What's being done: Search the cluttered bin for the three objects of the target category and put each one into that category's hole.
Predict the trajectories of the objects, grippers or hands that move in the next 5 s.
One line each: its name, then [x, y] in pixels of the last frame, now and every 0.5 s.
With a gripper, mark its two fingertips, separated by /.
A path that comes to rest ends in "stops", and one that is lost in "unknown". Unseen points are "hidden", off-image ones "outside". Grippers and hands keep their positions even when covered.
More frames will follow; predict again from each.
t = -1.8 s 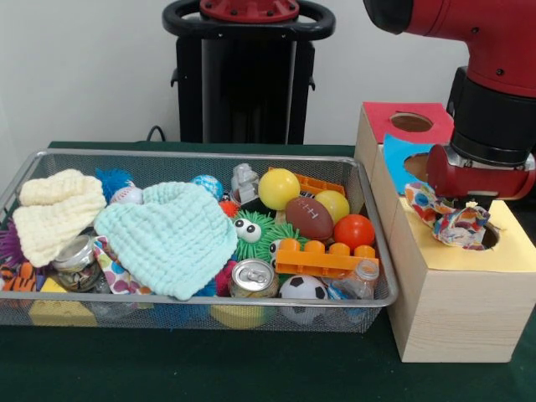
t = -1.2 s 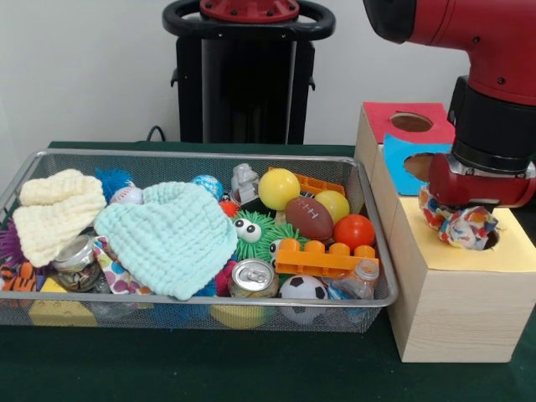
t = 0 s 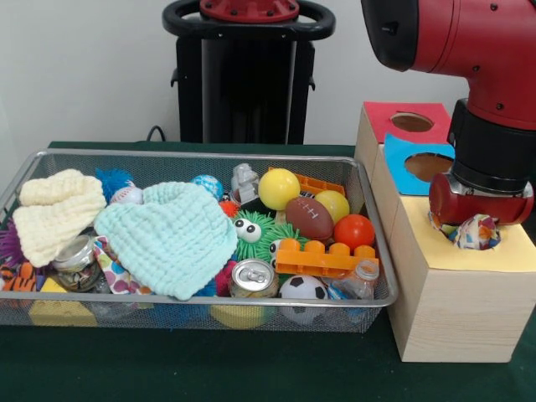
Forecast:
gripper: [453, 268]/[453, 268] [453, 268]/[453, 268] [458, 268]/[450, 268] [460, 270]/[439, 270] [457, 270]/[439, 270] [440, 270]/[440, 270] [440, 270]/[440, 270] [442, 265]/[442, 265] [448, 259]/[448, 259] [450, 255]/[450, 255] [451, 240]/[451, 240]

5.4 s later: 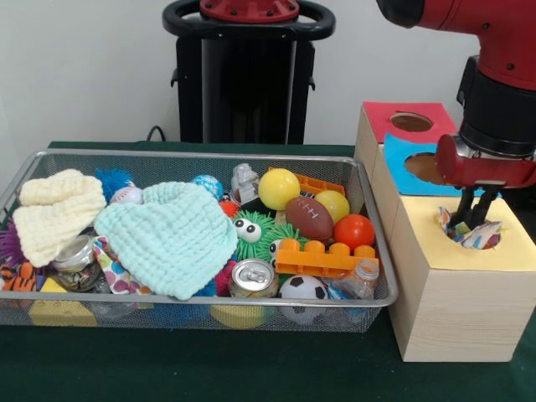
gripper: [461, 228]/[461, 228] [472, 223]/[472, 223] [487, 223]/[487, 223] [505, 222]/[505, 222] [512, 214]/[512, 214] [495, 209]/[495, 209] [477, 214]/[477, 214] [463, 231]/[463, 231] [456, 233]/[456, 233] [446, 240]/[446, 240] [442, 241]/[442, 241]

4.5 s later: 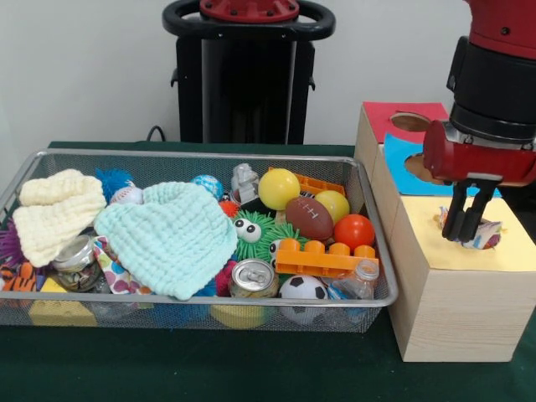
gripper: [449, 238]/[449, 238] [440, 242]/[440, 242] [452, 235]/[452, 235] [466, 230]/[466, 230] [466, 235]/[466, 235] [465, 234]/[465, 234] [466, 234]/[466, 234] [458, 228]/[458, 228] [449, 214]/[449, 214] [407, 197]/[407, 197] [301, 167]/[301, 167]

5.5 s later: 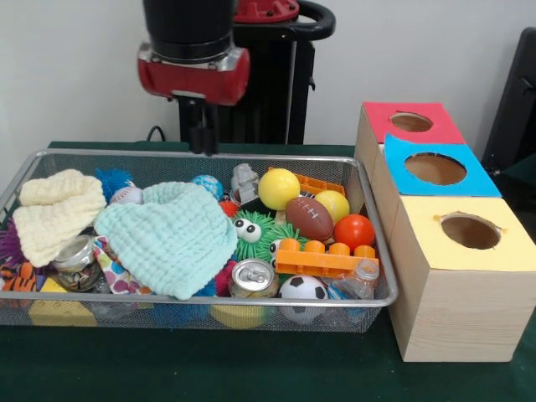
mint green cloth: [171, 237] [171, 237] [171, 237] [170, 237] [170, 235] [174, 224] [175, 226] [178, 234] [200, 233] [227, 231] [251, 200]
polka-dot cloth: [131, 261] [131, 261] [131, 261] [131, 262] [132, 259] [134, 242] [133, 247] [134, 257] [149, 244] [164, 235] [191, 226]
gripper: [180, 155]/[180, 155] [199, 170]/[164, 165] [214, 188]/[181, 185] [200, 218]/[168, 215] [200, 229]/[170, 227] [190, 233]/[189, 233] [191, 233]/[191, 233] [212, 215]/[212, 215] [244, 212]/[244, 212] [263, 199]/[263, 199] [287, 170]/[287, 170]

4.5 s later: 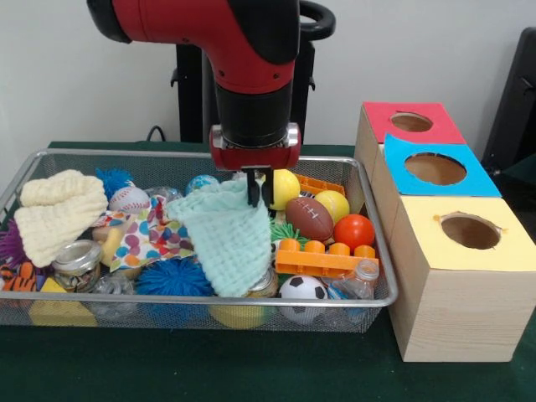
mint green cloth: [227, 231] [251, 200] [262, 187] [260, 192] [260, 197] stops
polka-dot cloth: [164, 235] [191, 226] [202, 220] [197, 224] [194, 224] stops
yellow ball: [280, 188] [287, 186] [292, 185] stops
gripper: [258, 204]/[258, 204] [282, 178]/[282, 178] [294, 160]/[294, 160] [319, 168]/[290, 171] [323, 182]/[294, 185] [323, 191]/[290, 193] [310, 194]/[274, 195] [253, 200]/[219, 197] [218, 208]/[186, 205] [209, 219]/[179, 215] [203, 224]/[175, 221]

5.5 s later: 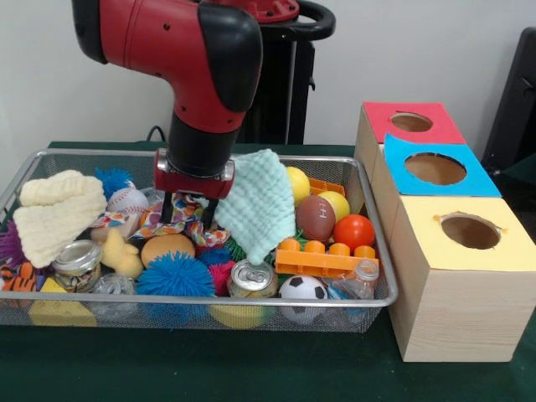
polka-dot cloth: [182, 221] [175, 221] [177, 220] [178, 219] [178, 219] [178, 219] [178, 219] [176, 219] [173, 220] [169, 220] [167, 217]
gripper: [194, 226]/[166, 223] [171, 224]/[171, 224] [179, 221]/[179, 221] [206, 207]/[206, 207] [233, 203]/[233, 203] [231, 211]/[200, 209] [215, 211]/[185, 208] [206, 218]/[177, 215] [201, 228]/[174, 226] [197, 223]/[169, 220] [188, 199]/[158, 195]

